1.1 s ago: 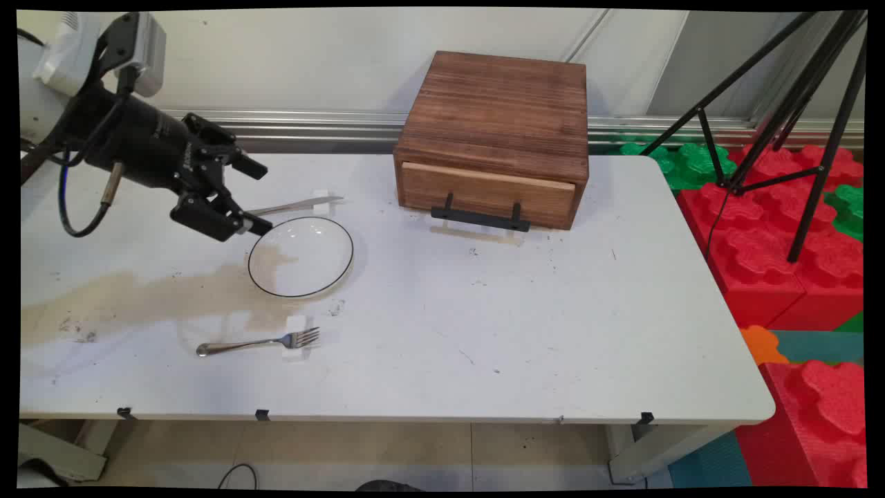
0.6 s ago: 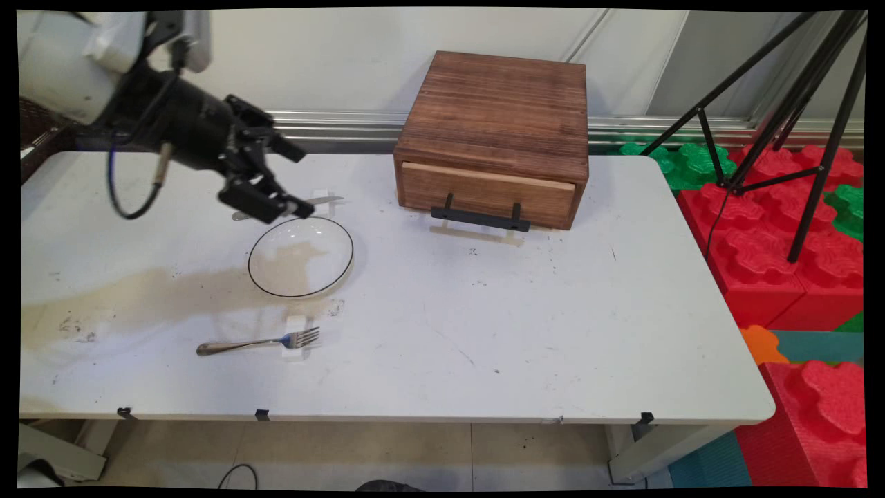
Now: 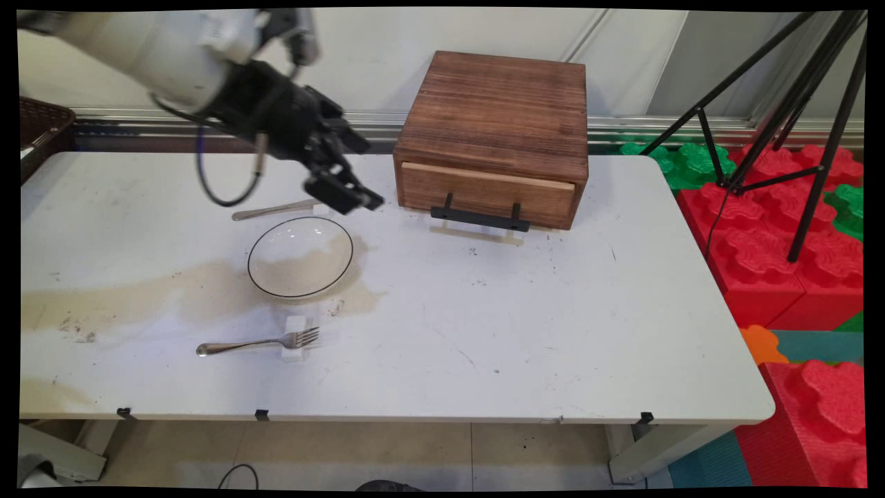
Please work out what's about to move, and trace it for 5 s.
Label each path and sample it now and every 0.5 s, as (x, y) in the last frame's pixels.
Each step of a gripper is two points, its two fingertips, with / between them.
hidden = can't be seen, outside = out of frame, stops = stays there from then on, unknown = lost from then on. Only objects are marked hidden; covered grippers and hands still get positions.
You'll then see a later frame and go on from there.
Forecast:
wooden drawer with black handle: (494, 154) (494, 154) (494, 154) (494, 154) (494, 154) (493, 155) (492, 162) (490, 176) (487, 192) (484, 216) (481, 238)
robot gripper: (380, 202)/(366, 147) (422, 207)/(407, 154) (444, 218)/(431, 168) (465, 232)/(452, 186) (482, 247)/(469, 202) (489, 262)/(477, 216) (487, 275)/(476, 228) (480, 292)/(470, 245) (469, 315)/(462, 266) (456, 340)/(452, 295) (447, 351)/(445, 321)

